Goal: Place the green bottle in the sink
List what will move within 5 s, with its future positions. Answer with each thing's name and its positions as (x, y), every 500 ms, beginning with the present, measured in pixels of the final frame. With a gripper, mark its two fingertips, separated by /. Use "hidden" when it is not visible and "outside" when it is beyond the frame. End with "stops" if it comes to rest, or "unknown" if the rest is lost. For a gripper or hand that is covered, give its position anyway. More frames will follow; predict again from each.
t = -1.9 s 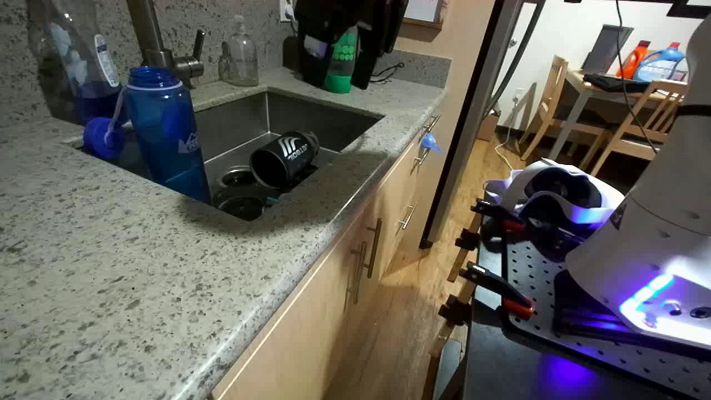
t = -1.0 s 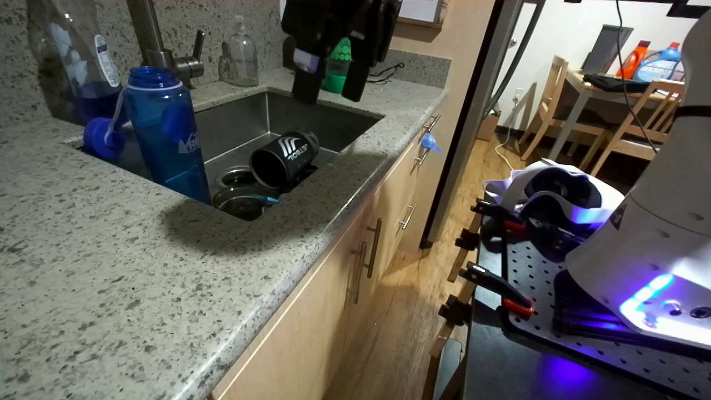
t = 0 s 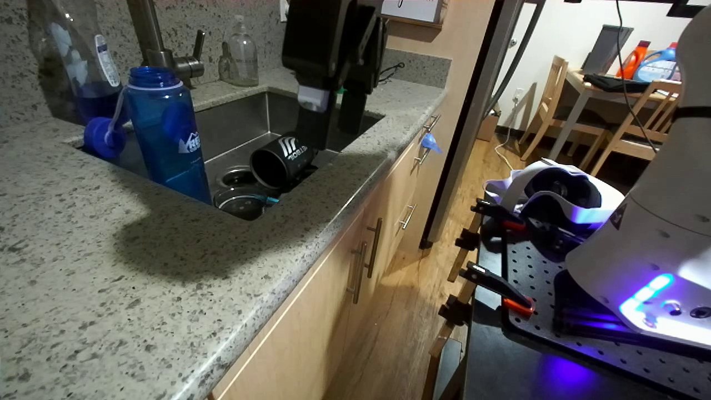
gripper: (345, 131)/(314, 143) (345, 132)/(314, 143) (344, 121)/(309, 130) (351, 93)/(316, 100) (394, 79)/(362, 79) (411, 54)/(378, 45) (410, 53)/(377, 45) (403, 43)/(368, 27) (401, 37)/(367, 21) (410, 20)/(378, 1) (404, 4)/outside

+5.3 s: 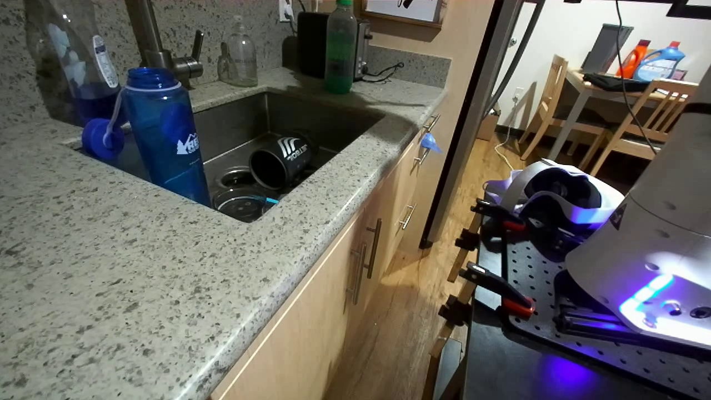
gripper: (404, 5)/outside (396, 12)/outside (385, 4)/outside outside outside outside outside outside outside outside (359, 0)/outside

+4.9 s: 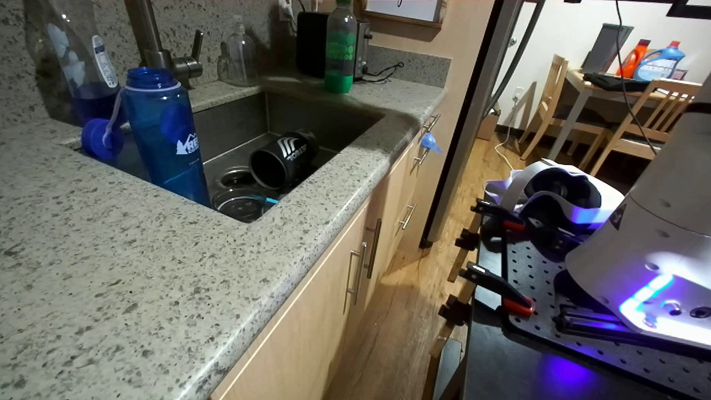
green plastic bottle: (341, 49) (340, 48) (340, 47) (337, 40) (331, 14) (319, 17) (306, 27) (303, 41) (305, 55) (309, 67) (313, 80)
gripper: outside (353, 3)/outside (351, 2)/outside outside outside outside outside outside (316, 11)/(298, 3) (317, 24)/(300, 18) (323, 37)/(306, 31)

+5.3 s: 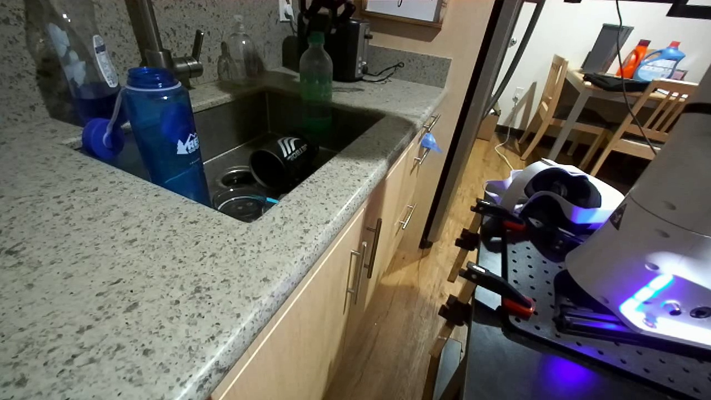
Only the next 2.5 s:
green plastic bottle: (315, 88) (315, 97) (315, 106) (315, 114) stops
gripper: (324, 40)/(307, 35) (327, 43)/(311, 39) (335, 46)/(318, 43) (335, 45)/(319, 42) (347, 21)/(320, 14) (361, 3)/outside

